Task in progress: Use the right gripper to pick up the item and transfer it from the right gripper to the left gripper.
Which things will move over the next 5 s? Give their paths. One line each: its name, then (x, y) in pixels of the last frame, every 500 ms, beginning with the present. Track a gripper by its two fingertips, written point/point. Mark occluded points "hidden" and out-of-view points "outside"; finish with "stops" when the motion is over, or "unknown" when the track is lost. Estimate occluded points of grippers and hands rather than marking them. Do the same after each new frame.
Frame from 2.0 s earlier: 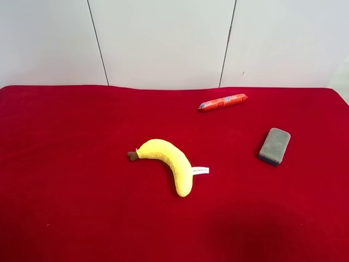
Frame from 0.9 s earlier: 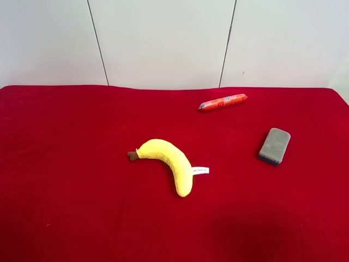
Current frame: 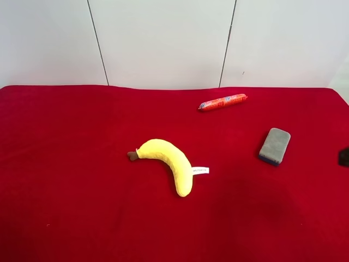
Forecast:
right gripper: (339, 163)/(348, 205) (296, 153)/(348, 187) (278, 138)/(324, 173) (281, 146)/(327, 178) (268, 141)/(311, 165) (256, 147)/(298, 167) (255, 153)/(296, 171) (254, 153)/(294, 169) (246, 150)/(286, 166) stops

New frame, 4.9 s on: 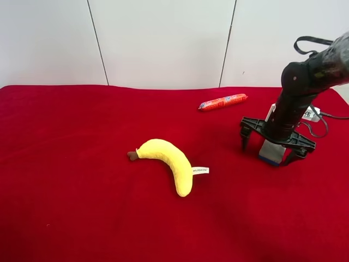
grey and blue board eraser: (274, 147) (274, 147) (274, 147) (275, 137) (249, 107) (184, 71) (142, 60) (139, 59) (138, 56) stops
right gripper: (244, 150)/(284, 165) (245, 149)/(285, 165) (252, 152)/(283, 164) (258, 144)/(282, 152) (235, 118)/(258, 122) (177, 92)/(197, 84) (139, 84)/(158, 71) (137, 84)/(155, 71) (135, 81)/(154, 69) stops

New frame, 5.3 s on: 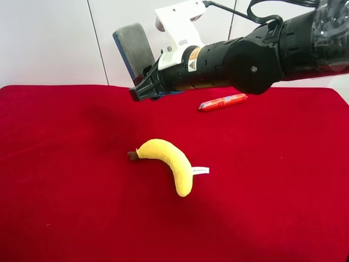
right gripper: (135, 81)/(154, 69) (135, 81)/(154, 69) (135, 81)/(154, 69) (135, 81)/(154, 69) (135, 81)/(154, 69) (136, 81)/(154, 69) (136, 81)/(154, 69) (135, 81)/(155, 68) (125, 85)/(164, 64) (123, 87)/(166, 63) (152, 76)/(195, 53)
left gripper: outside (94, 41)/(55, 44) (114, 42)/(76, 45) (143, 44)/(107, 48) (156, 47)/(125, 51) (149, 44)/(138, 46) stops

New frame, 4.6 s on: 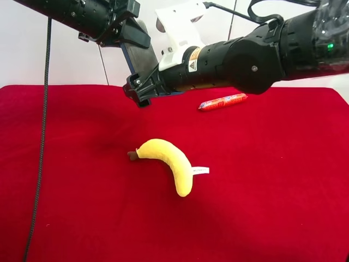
grey and blue board eraser: (141, 54) (141, 53) (141, 52) (141, 52) (141, 51) (141, 51) (141, 51) (141, 51) (139, 47) (117, 89) (95, 126)
right gripper: (123, 87)/(167, 64) (155, 75)/(197, 52) outside outside outside outside outside outside outside outside outside
left gripper: (149, 43)/(138, 45) (149, 43)/(138, 45) (149, 43)/(138, 45) (149, 42)/(138, 44) (149, 41)/(137, 44) (149, 41)/(137, 44) (149, 41)/(137, 44) (149, 41)/(137, 44) (147, 36)/(136, 39) (126, 84)/(116, 82) (104, 124)/(93, 119)

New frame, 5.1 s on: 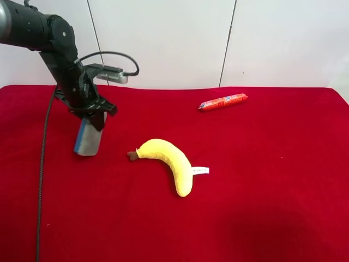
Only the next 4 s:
grey and blue board eraser: (91, 132) (86, 132) (85, 136) stops
left gripper: (101, 130)/(90, 124) (96, 131)/(84, 125) (107, 135)/(74, 123) (71, 110)/(26, 93) (53, 97)/(2, 77) outside outside outside outside

